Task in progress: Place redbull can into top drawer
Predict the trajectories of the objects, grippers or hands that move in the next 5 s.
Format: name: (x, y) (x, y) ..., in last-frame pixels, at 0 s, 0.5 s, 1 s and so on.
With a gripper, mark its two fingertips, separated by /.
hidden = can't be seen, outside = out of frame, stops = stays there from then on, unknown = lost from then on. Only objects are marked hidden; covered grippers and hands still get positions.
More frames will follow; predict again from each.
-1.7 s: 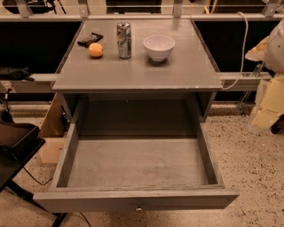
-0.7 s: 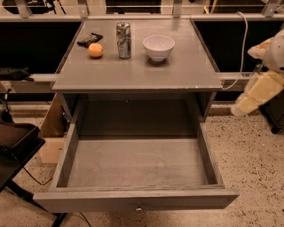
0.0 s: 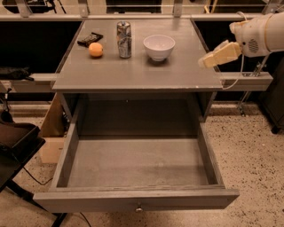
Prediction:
robot gripper with yellow fingers: (200, 64)/(230, 27) (193, 56)/(225, 24) (177, 49)/(207, 20) (158, 42)/(184, 16) (142, 31)/(168, 10) (126, 20)/(151, 4) (116, 22)/(139, 7) (109, 31)/(131, 16) (110, 35)/(126, 23) (111, 37)/(120, 28) (113, 37)/(119, 30)

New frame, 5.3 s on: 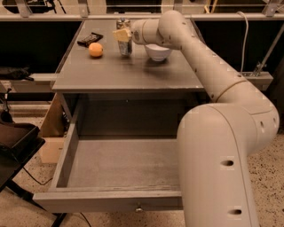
silver Red Bull can: (125, 37) (132, 26) (144, 20) (153, 41) (160, 67) (166, 81) (164, 84) (149, 106) (135, 125) (131, 136) (130, 139)
robot gripper with yellow fingers: (113, 34)/(119, 27) (120, 25)/(127, 17) (131, 19)/(138, 11) (140, 39)/(147, 30) (146, 65)/(154, 54) (153, 80)/(161, 67) (150, 84)/(158, 71) (135, 107)/(143, 95) (122, 129)/(129, 115) (119, 139)/(125, 126) (120, 142)/(125, 129)

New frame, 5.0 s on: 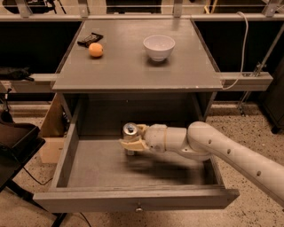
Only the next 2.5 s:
robot gripper with yellow fingers: (120, 142)/(125, 129) (120, 148)/(129, 124) (120, 155)/(133, 119) (119, 159)/(134, 115) (115, 159)/(129, 110) (123, 165)/(129, 105)

